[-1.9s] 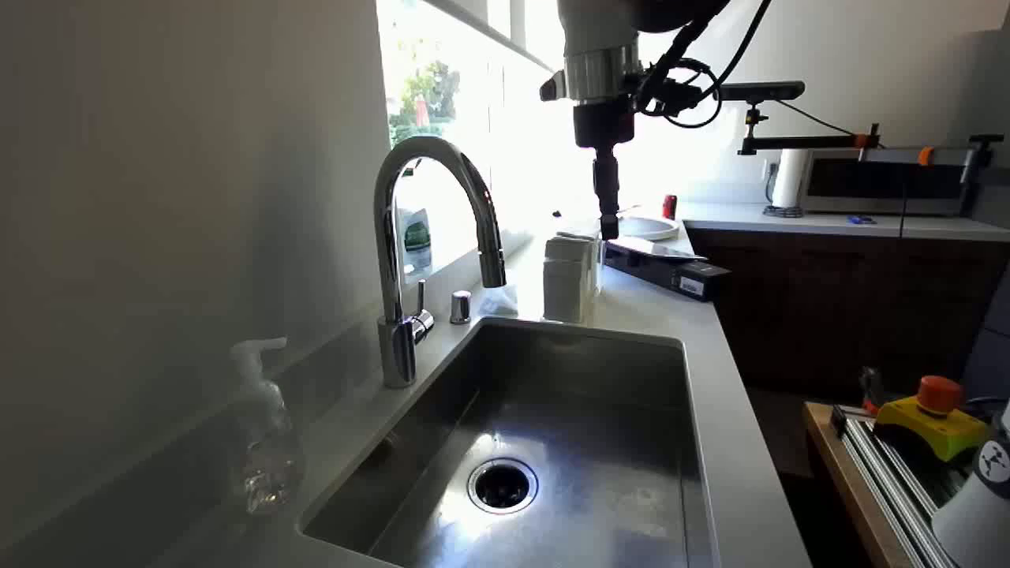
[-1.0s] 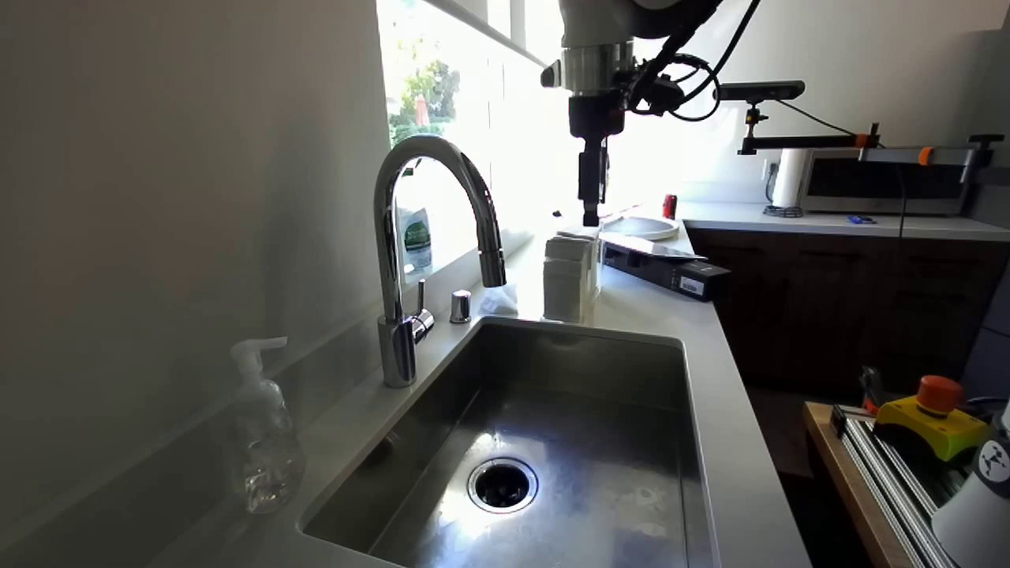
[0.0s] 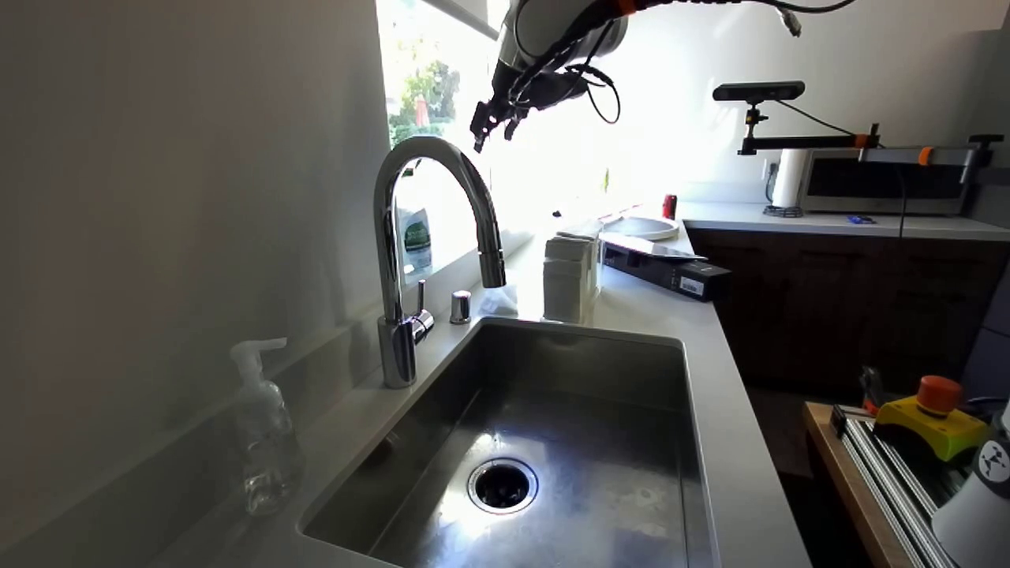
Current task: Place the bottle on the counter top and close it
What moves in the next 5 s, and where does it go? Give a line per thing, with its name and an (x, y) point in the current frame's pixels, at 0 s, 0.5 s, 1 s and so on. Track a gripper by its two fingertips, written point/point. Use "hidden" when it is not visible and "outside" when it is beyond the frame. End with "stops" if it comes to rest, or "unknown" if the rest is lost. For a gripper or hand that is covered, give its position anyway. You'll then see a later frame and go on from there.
clear soap bottle with flip cap: (413, 227) (413, 227) (413, 227) (413, 227) (413, 227) (414, 227) (416, 227) (421, 224) (436, 215) (450, 206) (471, 206)
gripper: (506, 139)/(478, 152) (485, 139)/(455, 148) (488, 143)/(456, 150) (473, 151)/(437, 150) (460, 156)/(424, 151) (444, 162)/(415, 156) (426, 163)/(419, 162) (424, 162)/(420, 161) (425, 151)/(421, 151) (439, 132)/(436, 131) (478, 139)/(474, 138)

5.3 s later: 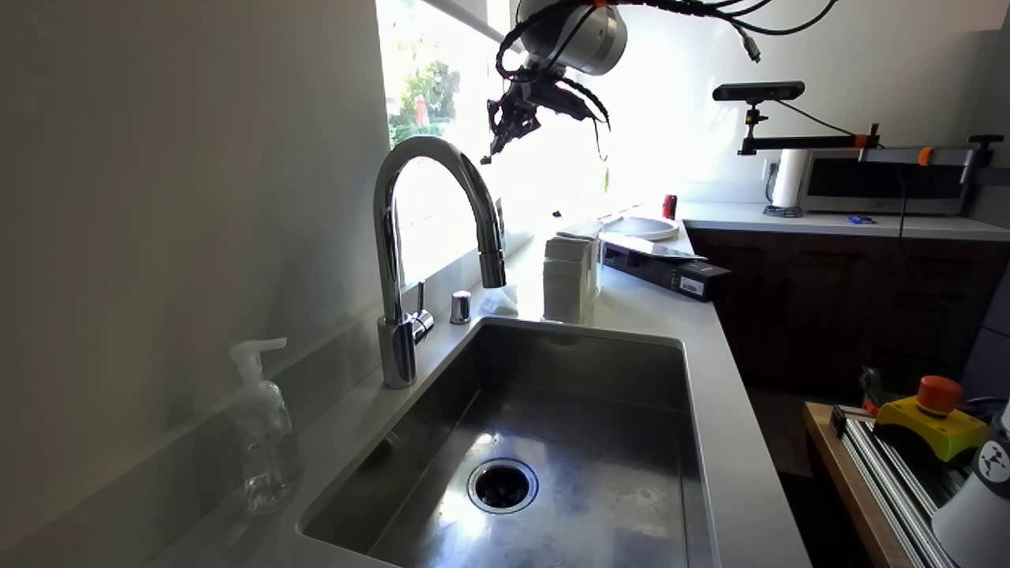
clear soap bottle with flip cap: (491, 216) (510, 231) (529, 245) (541, 256) stops
gripper: (498, 151)/(494, 150) (518, 171)/(515, 171) (535, 187)/(532, 186) (551, 202)/(548, 201) (557, 205)/(553, 204) (567, 209)/(550, 204) (575, 205)/(548, 196) (576, 193)/(549, 184) (577, 193)/(562, 189) (571, 201)/(571, 201) (568, 203)/(568, 203)

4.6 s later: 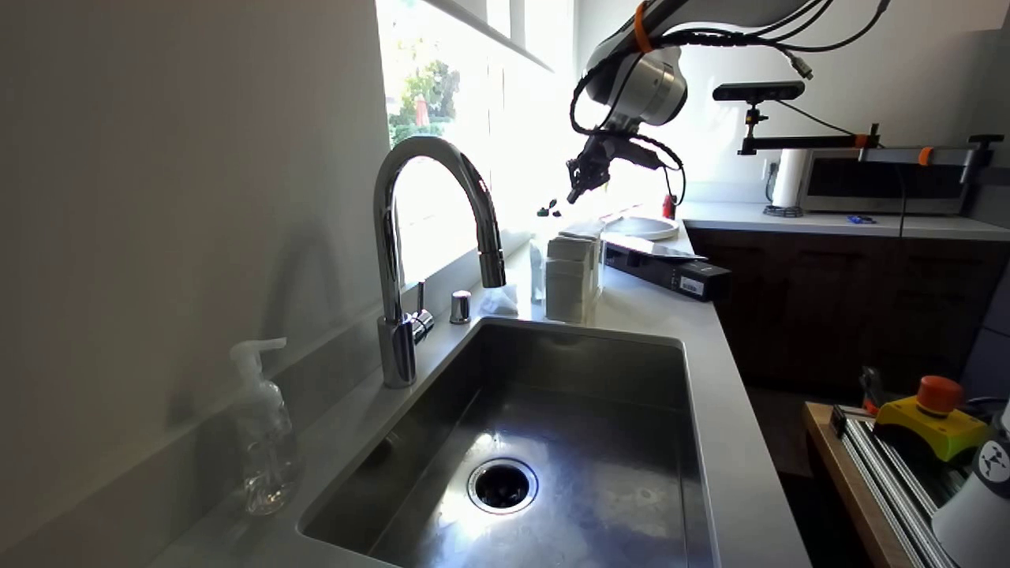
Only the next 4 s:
gripper: (570, 202)/(570, 202) (568, 202)/(567, 202) (560, 200)/(560, 199) (554, 202)/(554, 202) (548, 199)/(547, 198) (542, 199)/(542, 199) (544, 198)/(535, 196) (552, 189)/(527, 184) (561, 182)/(535, 178)

